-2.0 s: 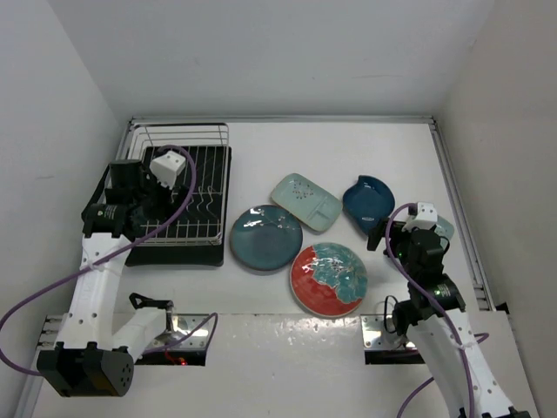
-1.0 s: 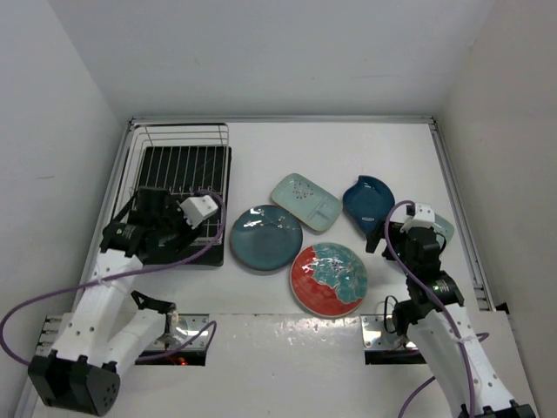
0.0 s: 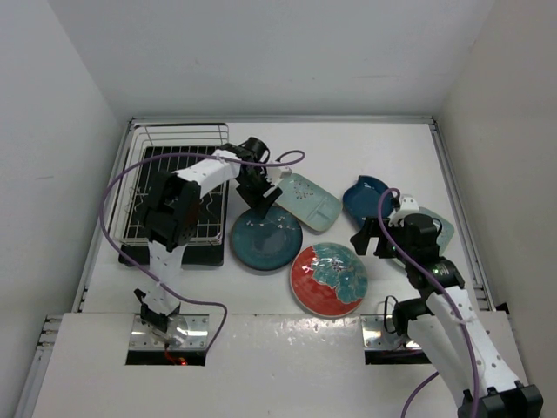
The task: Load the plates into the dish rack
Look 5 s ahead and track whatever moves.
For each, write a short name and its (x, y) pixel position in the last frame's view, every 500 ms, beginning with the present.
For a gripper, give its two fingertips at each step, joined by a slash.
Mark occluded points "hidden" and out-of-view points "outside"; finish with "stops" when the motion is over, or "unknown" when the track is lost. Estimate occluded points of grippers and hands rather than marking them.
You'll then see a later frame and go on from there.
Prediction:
dark teal round plate: (266, 237) (274, 242) (270, 209) (234, 170) (150, 176) (125, 178) (126, 180) (131, 188) (135, 195) stops
red plate with teal flower: (328, 280) (337, 285) (341, 287) (341, 287) (341, 287) (341, 287) (341, 287) (341, 287) (341, 287) (338, 287) (323, 284)
robot's left gripper: (254, 205)/(265, 219) (260, 225)/(260, 225) (266, 198)/(266, 198) (196, 117)/(196, 117) (101, 145)/(101, 145) (108, 161)/(108, 161) (103, 153)/(103, 153) (113, 172)/(113, 172) (104, 175)/(118, 177) (91, 162)/(120, 165) (115, 152)/(142, 159)
robot's right gripper: (352, 238)/(380, 238) (351, 237)/(379, 236) (349, 235)/(377, 235) (349, 230)/(377, 231) (358, 224)/(386, 228) (361, 226)/(390, 230) (361, 226)/(390, 230) (361, 226)/(390, 230) (354, 237)/(383, 240) (354, 264)/(382, 274) (352, 276)/(360, 280)

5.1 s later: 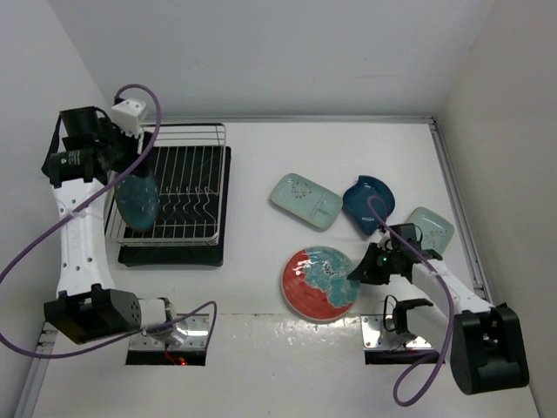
red plate with teal flower: (320, 283) (305, 257) (291, 231) (259, 210) (169, 140) (149, 160) (148, 186) (156, 190) (157, 194) stops
robot's left gripper: (130, 154)/(154, 163) (225, 175)/(236, 194) (271, 208)/(276, 219) (265, 206)/(265, 207) (146, 129)/(147, 129) (128, 175)/(129, 176) (127, 178)/(128, 178) (139, 191)/(140, 191) (125, 190)/(140, 190) (124, 146)/(156, 150) (171, 164)/(194, 175)
robot's right gripper: (351, 278)/(353, 279) (337, 239)/(338, 239) (314, 215)/(315, 214) (305, 208)/(320, 198) (312, 192)/(339, 187) (318, 199)/(346, 196) (321, 204)/(349, 200) (323, 208)/(351, 204) (323, 210)/(351, 206) (329, 213)/(357, 216) (324, 217)/(342, 225)

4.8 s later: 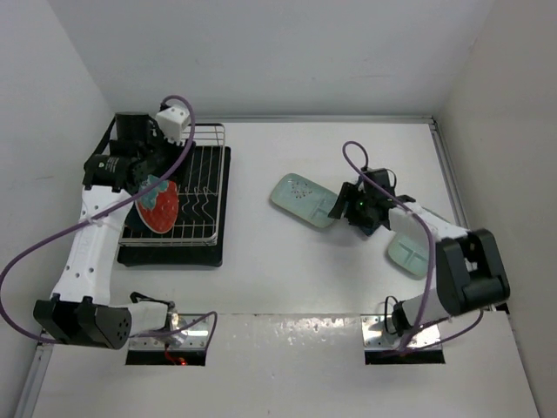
pale green rectangular plate: (306, 201) (301, 199) (294, 210) (280, 216) (273, 207) (199, 142) (170, 169) (163, 185) (170, 191) (177, 196) (181, 199)
robot's left gripper: (167, 159)/(190, 169) (189, 167)/(209, 180) (241, 171)/(254, 192) (270, 183)/(276, 201) (269, 201)/(269, 201) (188, 140)/(190, 140) (149, 175)/(151, 176) (152, 185)/(154, 185) (160, 191)/(162, 191) (165, 189)/(167, 189) (169, 196)/(176, 197)
robot's right gripper: (330, 215)/(349, 222) (327, 215)/(329, 216) (324, 209)/(325, 209) (312, 204)/(312, 203) (308, 193)/(310, 191) (304, 174)/(330, 170) (310, 184)/(337, 183) (312, 189)/(339, 188) stops

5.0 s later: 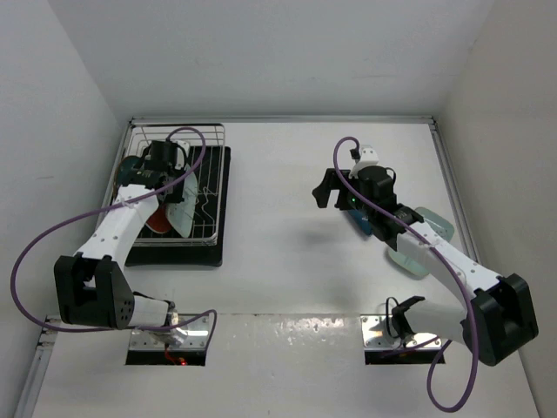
pale green rectangular plate: (421, 242) (421, 242) (419, 234) (416, 227) (420, 225) (406, 198) (323, 188) (260, 183) (234, 183) (202, 176) (188, 175)
robot's left gripper: (171, 196)/(175, 197) (158, 186)/(183, 190) (163, 169)/(190, 176) (164, 171)/(192, 179) (171, 164)/(200, 175) (199, 159)/(225, 173) (230, 164)/(249, 178) (224, 184)/(240, 193) (225, 179)/(225, 179) (178, 153)/(179, 153) (173, 168)/(174, 169)
robot's right gripper: (314, 191)/(342, 189) (342, 194)/(370, 201) (428, 231)/(445, 257) (431, 242)/(434, 248) (438, 235)/(438, 236) (439, 202)/(440, 203) (322, 179)/(324, 179) (282, 170)/(282, 170) (261, 177)/(262, 177) (247, 162)/(266, 159) (256, 176)/(277, 173)

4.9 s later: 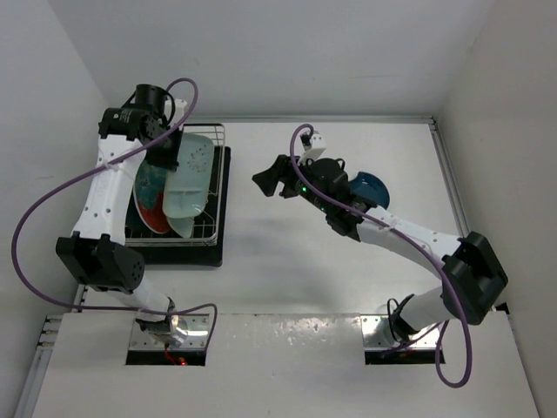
pale green rectangular plate: (188, 175) (187, 173) (193, 175) (195, 179) (204, 164) (202, 166) (195, 172) (182, 179) (182, 183) (184, 188) (191, 194)
robot's left gripper: (173, 168)/(174, 168) (172, 167)/(173, 167) (178, 168)/(179, 168) (182, 175)/(186, 176) (177, 174)/(183, 176) (180, 173)/(182, 174) (178, 178)/(178, 178) (163, 177)/(163, 177) (167, 175)/(167, 175) (176, 181)/(176, 181) (181, 187)/(181, 187)
robot's right gripper: (255, 176)/(275, 173) (254, 179)/(275, 176) (209, 178)/(224, 173) (210, 182)/(211, 182) (219, 167)/(220, 167) (214, 175)/(215, 175) (212, 179)/(213, 180) (219, 164)/(239, 167) (237, 169)/(262, 171) (245, 171)/(272, 174) (248, 172)/(275, 174)

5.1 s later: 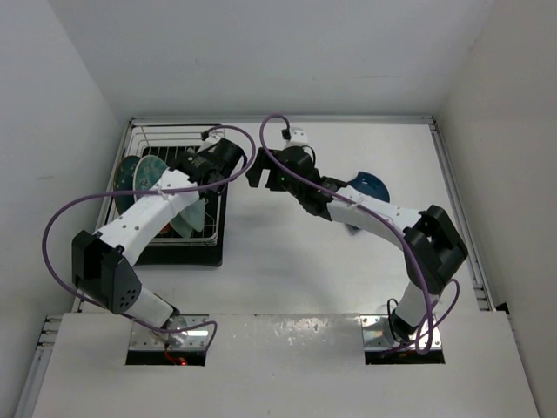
dark blue leaf-shaped plate: (363, 199) (363, 199) (363, 199) (363, 199) (358, 187) (339, 196) (291, 195) (264, 191) (254, 187) (217, 176) (175, 163)
robot's left gripper: (182, 189)/(182, 189) (190, 201)/(190, 201) (179, 186)/(198, 193) (182, 161)/(204, 169) (179, 161)/(201, 169) (199, 162)/(222, 173) (238, 175)/(257, 186) (234, 181)/(245, 187) (232, 180)/(232, 180) (203, 159)/(203, 159) (154, 149)/(154, 149)
robot's right gripper: (248, 173)/(276, 175) (253, 174)/(281, 175) (321, 177)/(348, 187) (375, 198)/(396, 212) (381, 197)/(382, 198) (367, 201)/(368, 201) (311, 186)/(312, 186) (291, 182)/(292, 182) (279, 186)/(280, 186) (246, 166)/(259, 167) (243, 168)/(257, 169)

